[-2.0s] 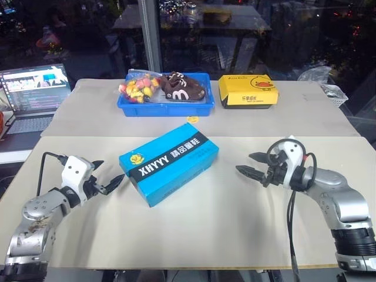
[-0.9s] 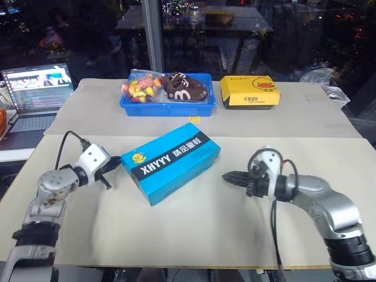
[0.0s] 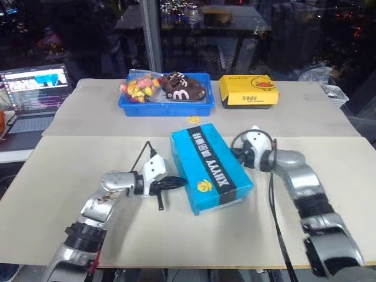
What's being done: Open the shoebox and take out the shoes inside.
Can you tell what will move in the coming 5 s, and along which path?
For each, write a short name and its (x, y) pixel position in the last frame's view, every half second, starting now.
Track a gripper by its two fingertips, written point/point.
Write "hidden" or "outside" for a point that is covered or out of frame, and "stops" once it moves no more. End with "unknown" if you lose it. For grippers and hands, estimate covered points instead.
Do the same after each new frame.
turquoise shoebox: (210, 169) (228, 174) (244, 180) (248, 181) (245, 178) (238, 171) (214, 180) (209, 184) (209, 185) (209, 185) (210, 181)
cream dotted child's shoe: hidden hidden hidden hidden hidden hidden (241, 179) (241, 179) (241, 179) (241, 179) (242, 171)
left gripper: (187, 180)/(187, 182) (202, 181)/(202, 183) (214, 188)/(214, 190) (197, 172)/(198, 179) (171, 142)/(175, 160) (158, 131)/(163, 160) (144, 104)/(153, 140) (143, 122)/(150, 156) (148, 133)/(153, 166) (152, 138)/(157, 171) (154, 138)/(159, 171)
right gripper: (227, 150)/(226, 153) (251, 169)/(250, 171) (271, 177)/(270, 179) (277, 177)/(277, 179) (275, 172)/(275, 174) (256, 150)/(256, 152) (189, 162)/(189, 164) (205, 145)/(205, 148) (219, 153)/(220, 168) (224, 164)/(227, 186) (229, 156)/(229, 171)

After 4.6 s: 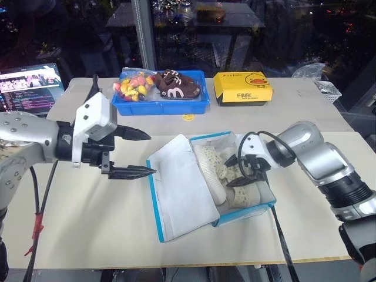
turquoise shoebox: (209, 185) (210, 180) (211, 178) (208, 187) (197, 184) (197, 184) (197, 184) (197, 184) (201, 184) (216, 180) (197, 171)
cream dotted child's shoe: (241, 179) (242, 169) (240, 159) (231, 140) (248, 102) (271, 128) (288, 151) (287, 157) stops
cream dotted child's shoe: (214, 175) (214, 168) (212, 165) (203, 173) hidden hidden hidden hidden hidden (225, 175) (206, 165)
left gripper: (152, 138)/(157, 171) (155, 138)/(160, 171) (157, 138)/(162, 170) (158, 137)/(163, 169) (158, 137)/(163, 169) (152, 144)/(155, 175) (143, 149)/(147, 180) (132, 151)/(135, 181) (130, 151)/(135, 181) (132, 150)/(136, 180) (133, 149)/(137, 179)
right gripper: (224, 164)/(226, 186) (230, 154)/(230, 167) (234, 141)/(233, 146) (234, 113)/(234, 116) (256, 78)/(256, 82) (289, 99)/(280, 112) (303, 114)/(291, 135) (248, 120)/(247, 139) (233, 169)/(233, 171) (264, 182)/(264, 185) (249, 174)/(249, 177)

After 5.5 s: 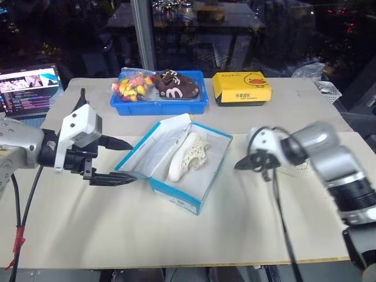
turquoise shoebox: (179, 162) (171, 162) (171, 162) (169, 160) (166, 158) stops
cream dotted child's shoe: (187, 156) (184, 156) (184, 156) (177, 151) (168, 145) (182, 130) (270, 124) (327, 163) (285, 180) (270, 178) (270, 178)
left gripper: (134, 148)/(138, 179) (138, 147)/(141, 178) (136, 148)/(140, 178) (136, 147)/(140, 177) (136, 146)/(140, 176) (139, 145)/(144, 174) (147, 145)/(151, 174) (152, 145)/(156, 174) (150, 147)/(153, 175) (138, 154)/(145, 179) (113, 173)/(135, 180)
right gripper: (234, 166)/(234, 169) (193, 136)/(192, 158) (193, 143)/(191, 165) (184, 138)/(183, 153) (176, 131)/(175, 139) (190, 115)/(190, 118) (280, 110)/(279, 113) (333, 152)/(333, 155) (288, 168)/(286, 173) (266, 141)/(258, 156) (263, 170)/(250, 180)

